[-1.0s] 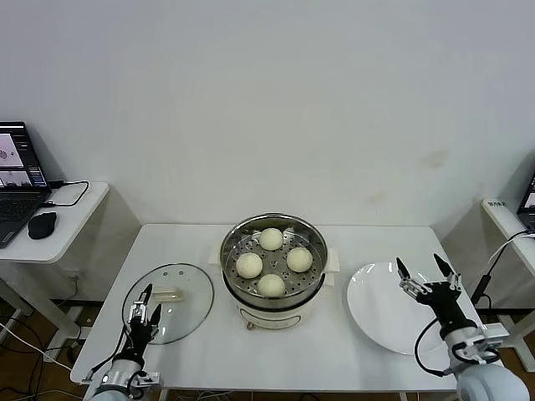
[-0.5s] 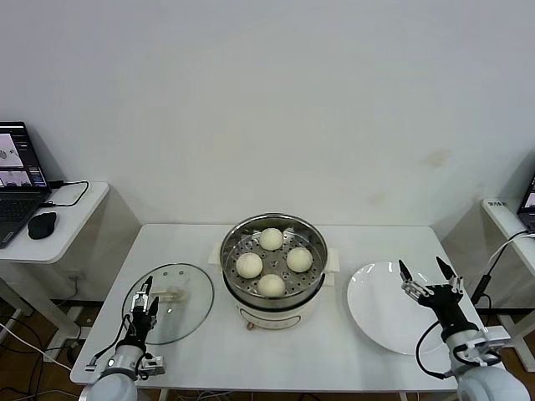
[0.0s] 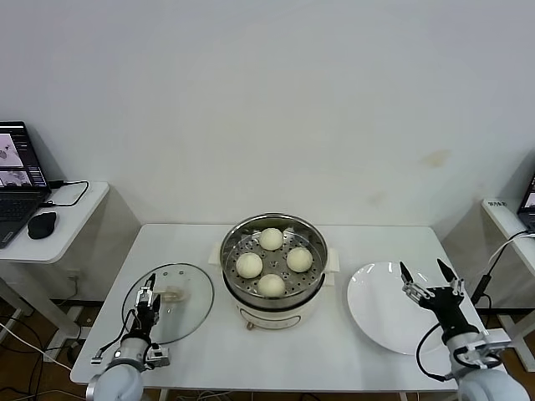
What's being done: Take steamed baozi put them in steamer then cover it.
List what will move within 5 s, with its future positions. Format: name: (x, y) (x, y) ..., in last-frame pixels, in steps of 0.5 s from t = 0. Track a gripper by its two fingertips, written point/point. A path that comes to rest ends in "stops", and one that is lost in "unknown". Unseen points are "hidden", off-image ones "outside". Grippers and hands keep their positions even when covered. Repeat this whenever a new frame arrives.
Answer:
glass lid with cream handle: (168, 303) (168, 303) (168, 303) (164, 302) (155, 299) (150, 292) (157, 272) (165, 251) (206, 234) (260, 239) (277, 248)
robot's left gripper: (156, 274)/(161, 295) (153, 268)/(160, 289) (156, 266)/(163, 286) (158, 271)/(161, 282) (151, 277)/(152, 279) (140, 268)/(140, 269) (111, 242)/(111, 244) (134, 220)/(135, 222) (199, 204)/(199, 206) (257, 208)/(258, 210) (273, 218)/(273, 220)

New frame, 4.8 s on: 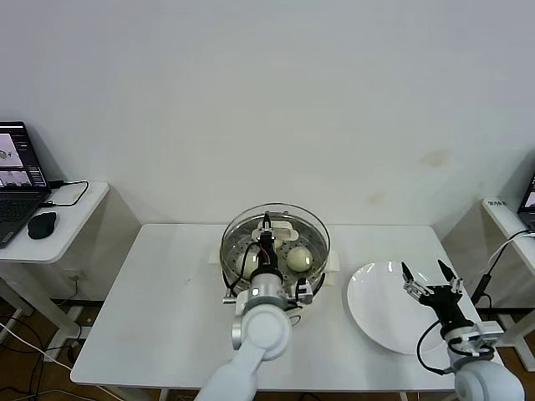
robot's left gripper: (270, 214)/(270, 217) (275, 221)/(275, 223) (270, 224)/(270, 226) (269, 223)/(269, 226) (270, 226)/(270, 229) (270, 224)/(272, 235) (270, 217)/(275, 242) (233, 218)/(249, 244) (171, 261)/(205, 278) (151, 307)/(187, 317) (150, 322)/(187, 332)
robot's right gripper: (443, 263)/(409, 263) (441, 264)/(407, 264) (440, 265)/(406, 266) (440, 266)/(406, 266) (439, 266)/(405, 267) (439, 266)/(405, 267) (438, 268)/(404, 269) (423, 281)/(390, 280) (412, 296)/(381, 295) (403, 303)/(372, 304) (402, 305)/(370, 308)

